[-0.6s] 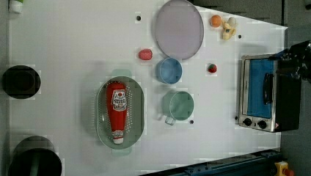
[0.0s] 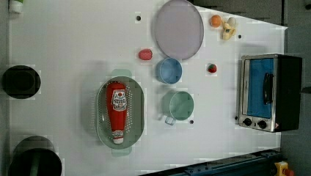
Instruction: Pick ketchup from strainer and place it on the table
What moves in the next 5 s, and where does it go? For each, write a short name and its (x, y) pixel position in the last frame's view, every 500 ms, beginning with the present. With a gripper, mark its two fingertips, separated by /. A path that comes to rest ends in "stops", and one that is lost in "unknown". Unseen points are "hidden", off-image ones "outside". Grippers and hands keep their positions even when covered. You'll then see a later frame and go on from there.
red ketchup bottle: (117, 110) (117, 110) (117, 110) (117, 110) (117, 110) (117, 110) (118, 109) (122, 109) (138, 109) (174, 94) (210, 80)
black robot gripper: (301, 90)/(307, 90) (227, 99)/(236, 99) (161, 113)/(171, 114) (125, 130)/(137, 132) (114, 117)/(126, 118) (111, 112)/(124, 112) (110, 110)/(123, 111) (114, 109)/(125, 109) (129, 106)/(141, 107) (165, 92)/(177, 93) (201, 77)/(213, 78)

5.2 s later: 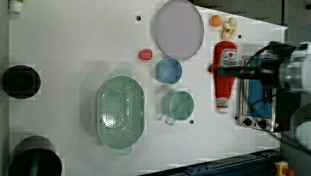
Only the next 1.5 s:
red ketchup bottle: (225, 74) (221, 80) (218, 87) (215, 92)
black robot gripper: (215, 71)/(227, 72) (213, 78)/(224, 78) (211, 84)/(222, 84) (209, 90)/(220, 90)

